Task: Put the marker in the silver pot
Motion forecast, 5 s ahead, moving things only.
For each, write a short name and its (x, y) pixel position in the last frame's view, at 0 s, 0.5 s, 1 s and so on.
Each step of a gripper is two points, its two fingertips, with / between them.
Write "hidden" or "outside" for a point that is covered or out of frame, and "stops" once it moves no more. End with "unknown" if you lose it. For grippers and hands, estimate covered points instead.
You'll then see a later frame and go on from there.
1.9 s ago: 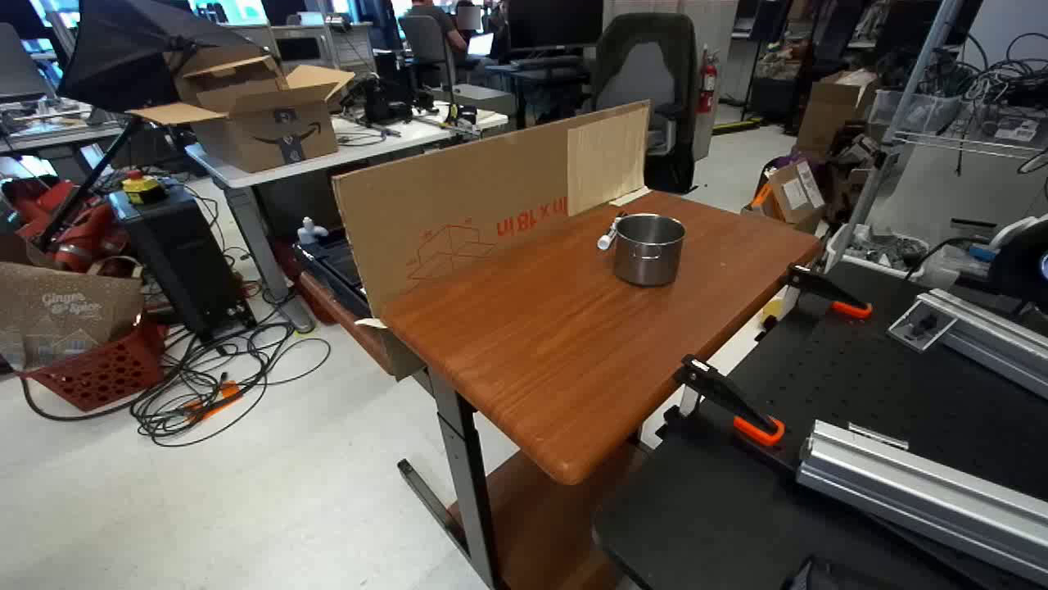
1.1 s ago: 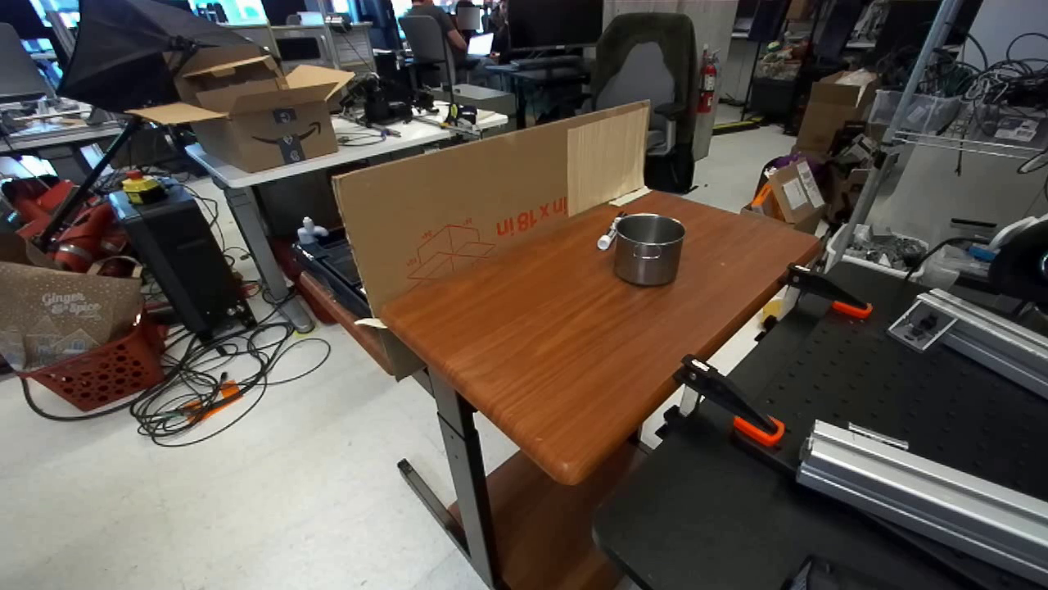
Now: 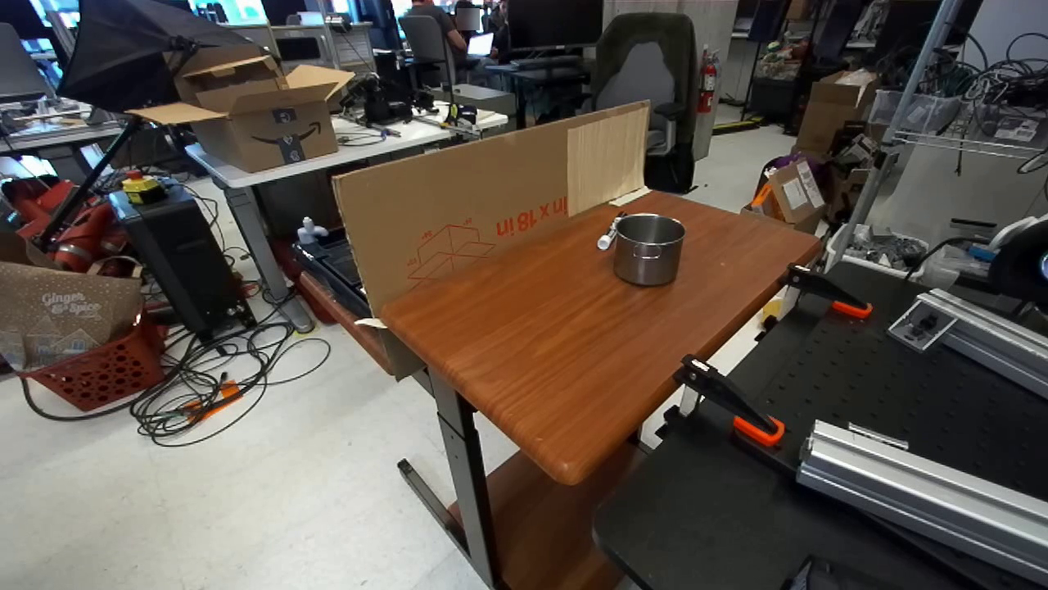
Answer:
white marker with black cap: (612, 229) (612, 229) (612, 229) (612, 229) (612, 229) (612, 229) (612, 229) (612, 229) (610, 227) (606, 223) (605, 208)
gripper: (828, 52)/(770, 37) (830, 71)/(772, 60) (811, 91)/(752, 81) (779, 130)/(721, 122) (723, 155)/(668, 145) (691, 178)/(638, 167) (663, 200)/(613, 186) (647, 221)/(600, 208) (624, 225)/(606, 219) (617, 220)/(607, 217) (606, 201)/(595, 198)

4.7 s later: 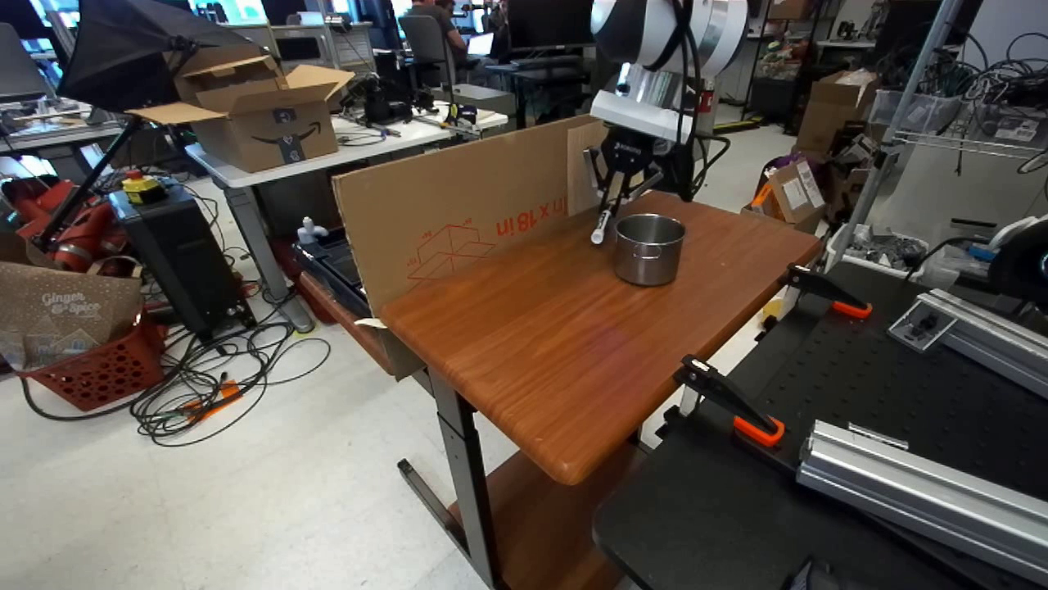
white marker with black cap: (604, 221) (606, 201) (608, 182) (615, 173) (624, 193) (644, 204) (654, 212) (655, 214) (652, 220) (650, 225) (649, 230)
gripper: (612, 217)/(602, 214) (607, 190)/(596, 187) (614, 166)/(603, 165) (617, 151)/(605, 151) (622, 168)/(610, 170) (643, 178)/(631, 181) (649, 189)/(637, 192) (654, 188)/(642, 191) (659, 188)/(647, 191) (657, 198)/(645, 201) (674, 195)/(633, 206)

